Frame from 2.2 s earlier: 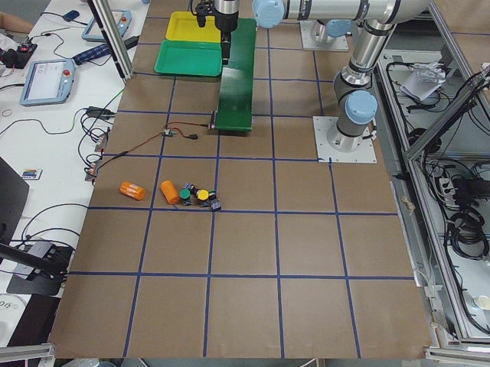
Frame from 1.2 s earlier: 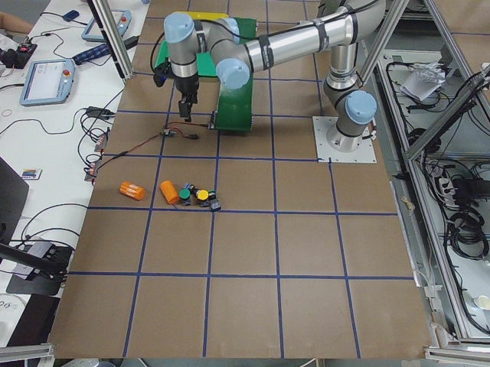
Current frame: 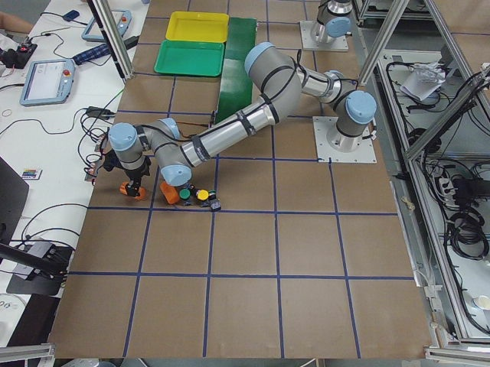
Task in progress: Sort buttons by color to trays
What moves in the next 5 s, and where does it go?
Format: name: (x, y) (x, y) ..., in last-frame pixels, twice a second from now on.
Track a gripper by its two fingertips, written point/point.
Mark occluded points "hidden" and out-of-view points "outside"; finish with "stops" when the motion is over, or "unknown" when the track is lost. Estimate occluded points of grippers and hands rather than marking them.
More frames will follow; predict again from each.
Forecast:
orange cylinder with white print: (132, 190) (133, 190) (144, 166) (157, 139) (174, 115) (208, 99) (223, 99) (235, 102) (239, 100) (239, 97) (238, 94)
robot's left gripper: (138, 195)/(147, 176) (135, 197)/(143, 181) (138, 187)/(143, 177) (154, 150)/(163, 142) (179, 110)/(189, 104) (212, 104)/(222, 98) (227, 107)/(237, 103) (231, 106)/(241, 102) (222, 102)/(238, 95) (188, 130)/(201, 118) (168, 174)/(178, 156)

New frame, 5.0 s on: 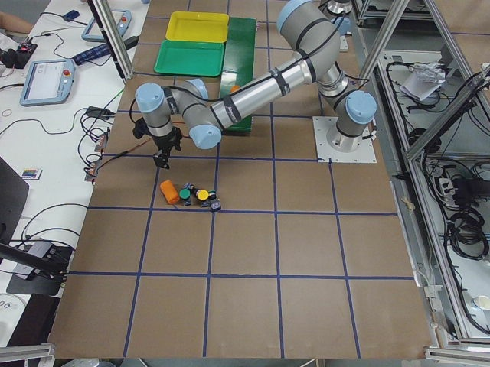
orange cylinder with white print: (238, 94) (238, 92) (238, 89) (238, 87) (238, 86) hidden hidden hidden (239, 74) (239, 72) (239, 69)
plain orange cylinder: (169, 192) (170, 192) (170, 192) (173, 192) (179, 178) (189, 148) (200, 120) (217, 111) (234, 103) (236, 101) (237, 99)
robot's left gripper: (168, 174)/(178, 156) (167, 189)/(176, 171) (166, 198)/(175, 179) (171, 199)/(178, 186) (175, 190)/(180, 180) (182, 151)/(188, 142) (207, 120)/(211, 111) (223, 109)/(226, 101) (232, 107)/(236, 100) (232, 109)/(239, 103) (231, 104)/(240, 99)
robot's right gripper: outside outside (236, 2)/outside (240, 19)/(238, 9) (246, 32)/(244, 22) (245, 28)/(239, 19) (243, 14)/(234, 7) (244, 8)/(234, 4) (240, 4)/(228, 0) (237, 4)/outside (248, 17)/(232, 15)

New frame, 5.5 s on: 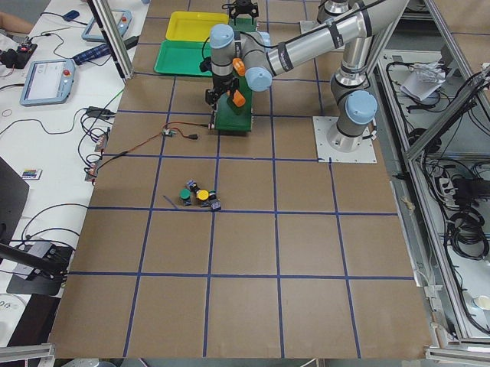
orange cylinder with white print: (239, 67) (239, 64) (239, 61) (240, 59) (240, 57) (240, 55) (240, 53) (240, 51) (240, 49) (240, 47) (240, 44)
plain orange cylinder: (237, 98) (237, 94) (237, 91) (237, 88) (237, 86) (238, 83) (238, 81) (238, 79) (238, 77) stops
yellow push button: (194, 189) (194, 189) (194, 189) (194, 189) (194, 189) (196, 186) (199, 182) (202, 178) (210, 162) (219, 142) (229, 122)
robot's left gripper: (216, 108)/(232, 98) (200, 140)/(212, 126) (196, 164)/(206, 148) (186, 178)/(199, 163) (185, 184)/(201, 171) (188, 191)/(203, 176) (191, 191)/(201, 181) (196, 182)/(202, 177) (204, 158)/(209, 154) (215, 141)/(221, 136) (224, 123)/(230, 119)

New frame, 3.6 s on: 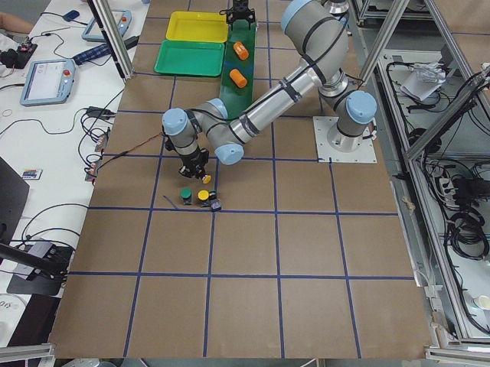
orange cylinder with white print: (240, 50) (240, 48) (240, 46) (240, 44) hidden hidden (242, 37) (242, 36) (242, 34) stops
plain orange cylinder: (238, 78) (238, 76) (239, 75) (239, 73) (239, 70) (240, 68) (240, 65) hidden hidden hidden (240, 56)
yellow push button: (203, 177) (213, 157) (222, 136) (230, 120) (234, 111) (236, 106) (236, 107) (237, 107) (237, 105) hidden hidden
robot's left gripper: (197, 177)/(203, 172) (208, 152)/(213, 147) (218, 136)/(224, 131) (226, 117)/(232, 113) (231, 108)/(237, 105) (232, 104)/(239, 102) (232, 106)/(238, 104) (231, 107)/(239, 105) (222, 108)/(236, 103) (210, 117)/(224, 109) (203, 133)/(216, 123)

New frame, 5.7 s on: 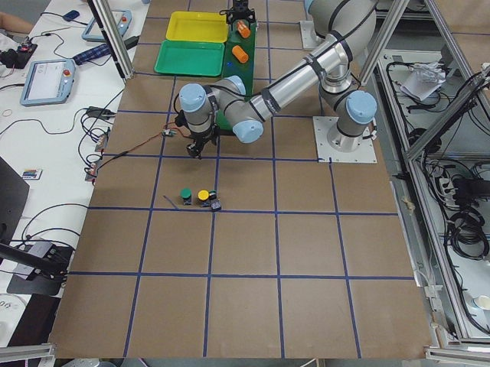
plain orange cylinder: (240, 54) (240, 51) (240, 49) (240, 47) (241, 45) (241, 43) (241, 41) (241, 38) (241, 36) (241, 34) (241, 32)
yellow push button: hidden hidden hidden (238, 86) (239, 84) (239, 81) hidden hidden hidden (240, 73) (240, 71)
green push button: (185, 196) (185, 196) (185, 196) (185, 196) (184, 193) (183, 191) (196, 155) (212, 115) (224, 107) (232, 103) (233, 105)
robot's left gripper: (199, 160)/(213, 147) (182, 179)/(197, 164) (182, 198)/(193, 179) (187, 204)/(194, 185) (185, 204)/(190, 188) (182, 196)/(185, 187) (189, 158)/(193, 150) (214, 115)/(218, 107) (231, 100)/(234, 93) (232, 103)/(233, 96) (232, 105)/(234, 98)

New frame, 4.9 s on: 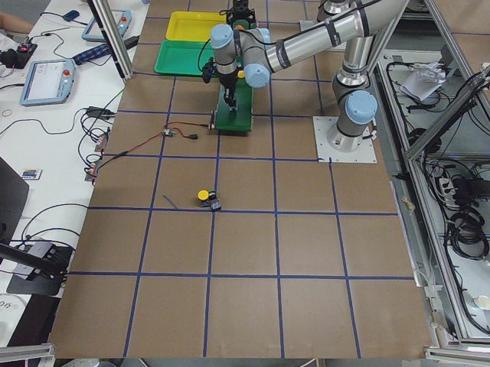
plain orange cylinder: (241, 32) (241, 31) (241, 29) hidden hidden hidden (241, 25) (242, 24) stops
yellow push button: (240, 71) hidden hidden hidden hidden hidden hidden (241, 55) (241, 54) stops
green push button: (233, 106) (233, 104) (234, 102) (234, 98) (234, 93) (235, 90) (235, 86) (236, 82) (236, 78) (237, 75) (237, 73)
robot's left gripper: (232, 105)/(233, 98) (233, 104)/(234, 97) (234, 102)/(236, 87) (236, 95)/(236, 79) (237, 84)/(236, 67) (225, 110)/(223, 93) (211, 147)/(209, 129) (196, 185)/(198, 165) (195, 207)/(196, 186) (198, 209)/(199, 188) (201, 206)/(201, 191)

